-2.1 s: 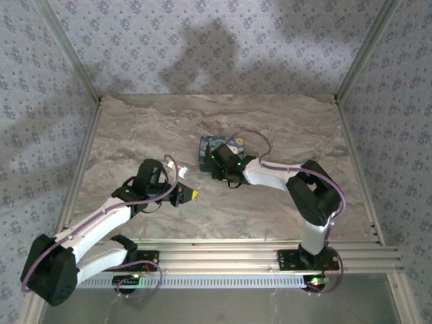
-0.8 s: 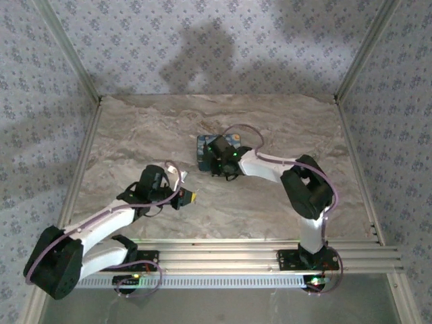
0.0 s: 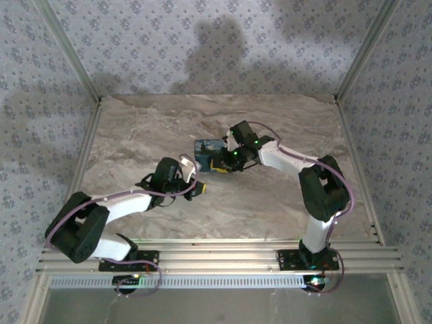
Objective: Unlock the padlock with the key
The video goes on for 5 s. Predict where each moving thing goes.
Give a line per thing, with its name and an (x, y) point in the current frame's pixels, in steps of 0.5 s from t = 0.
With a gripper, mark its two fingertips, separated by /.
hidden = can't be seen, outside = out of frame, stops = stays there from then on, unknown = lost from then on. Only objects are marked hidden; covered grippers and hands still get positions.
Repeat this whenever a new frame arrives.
Starry Night tin box: (216, 156) (216, 157) (216, 158) (217, 157) (217, 157) (216, 156) (216, 157) (216, 159) (216, 163) stops
small blue padlock: (214, 168) (214, 169) (214, 170) (214, 169) (214, 169) (213, 168) (213, 170) (214, 173) (215, 182) stops
small metal key: (206, 186) (208, 182) (209, 178) (211, 175) (211, 175) (212, 174) (212, 176) (213, 179) (214, 189) (212, 191) (210, 193)
robot's left gripper: (205, 186)/(205, 186) (206, 182)/(206, 182) (208, 180)/(208, 180) (209, 178)/(209, 178) (209, 178)/(210, 178) (210, 176)/(210, 176) (211, 174)/(212, 174) (211, 178)/(211, 178) (213, 189)/(213, 189) (210, 190)/(210, 190) (209, 192)/(209, 192)
robot's right gripper: (213, 167)/(216, 168) (213, 168)/(215, 170) (215, 169)/(217, 170) (215, 168)/(217, 170) (214, 168)/(217, 170) (214, 168)/(216, 169) (213, 167)/(216, 168) (214, 172)/(216, 173) (215, 182)/(218, 183) (216, 178)/(226, 182) (220, 181)/(230, 185)

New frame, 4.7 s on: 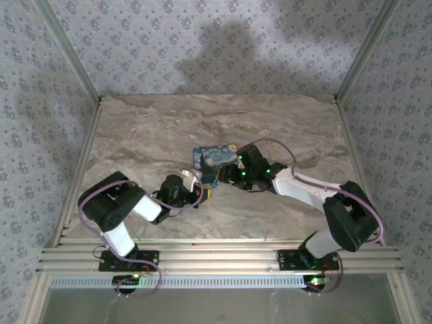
Starry Night tin box: (216, 164) (216, 167) (215, 168) (212, 168) (208, 168) (207, 167) (205, 167) (203, 167) stops
small blue padlock: (215, 182) (213, 185) (211, 187) (209, 188) (208, 187) (208, 187) stops
robot's left gripper: (209, 191)/(210, 191) (209, 193)/(209, 193) (208, 195)/(209, 195) (208, 195)/(209, 195) (208, 195)/(208, 195) (203, 192)/(208, 194) (198, 190)/(203, 191) (200, 191)/(203, 192) (198, 193)/(202, 194) (198, 195)/(202, 196) (200, 192)/(203, 193)
robot's right gripper: (220, 177)/(230, 181) (217, 180)/(226, 184) (213, 186)/(223, 192) (211, 185)/(219, 191) (210, 185)/(214, 188) (209, 186)/(210, 187) (207, 185)/(208, 187) stops

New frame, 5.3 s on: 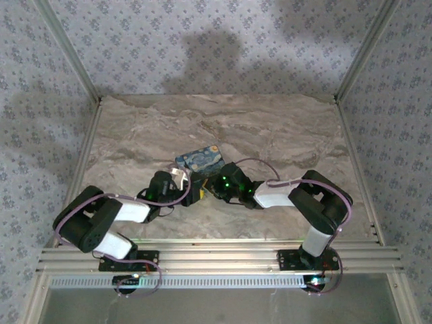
small blue padlock: (205, 187) (206, 187) (206, 186) (206, 186) (207, 186) (207, 186) (207, 187) (209, 185) (217, 180) (217, 183) (219, 183)
small metal key: (204, 194) (205, 194) (204, 194) (204, 194) (205, 194) (205, 194) (205, 194) (208, 192) (217, 187) (216, 190) (219, 191)
robot's left gripper: (202, 193)/(203, 193) (204, 193)/(204, 193) (202, 194)/(202, 194) (203, 193)/(203, 193) (204, 193)/(204, 193) (203, 194)/(203, 194) (203, 195)/(203, 195) (201, 192)/(204, 195) (189, 183)/(199, 188) (184, 185)/(193, 186) (184, 184)/(193, 185)
robot's right gripper: (205, 186)/(207, 187) (206, 186)/(208, 187) (205, 187)/(206, 189) (205, 187)/(207, 189) (202, 182)/(209, 190) (203, 185)/(209, 190) (206, 190)/(208, 191) (207, 188)/(207, 188) (221, 179)/(221, 179) stops

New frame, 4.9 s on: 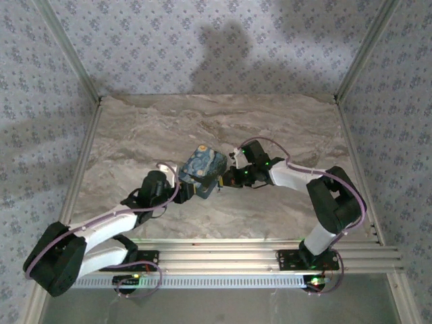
small blue padlock: (219, 184) (219, 183) (221, 185) (226, 180) (230, 175) (234, 180) (236, 197) stops
small metal key: (219, 190) (221, 192) (221, 192) (225, 187) (229, 183) (232, 188) (235, 205) stops
robot's left gripper: (185, 185)/(194, 186) (182, 181)/(191, 182) (181, 182)/(190, 183) (181, 183)/(190, 184) (178, 182)/(188, 183) (164, 178)/(178, 177) (166, 185)/(180, 183) (163, 182)/(180, 180) (137, 157)/(160, 152) (125, 157)/(148, 157) (126, 157)/(149, 157)
robot's right gripper: (222, 183)/(222, 183) (222, 182)/(222, 182) (225, 185)/(225, 185) (224, 179)/(224, 179) (228, 175)/(228, 175) (244, 182)/(244, 182) (238, 198)/(238, 198) (240, 188)/(249, 189) (279, 156)/(304, 159) (303, 166)/(327, 172) (293, 158)/(316, 162)

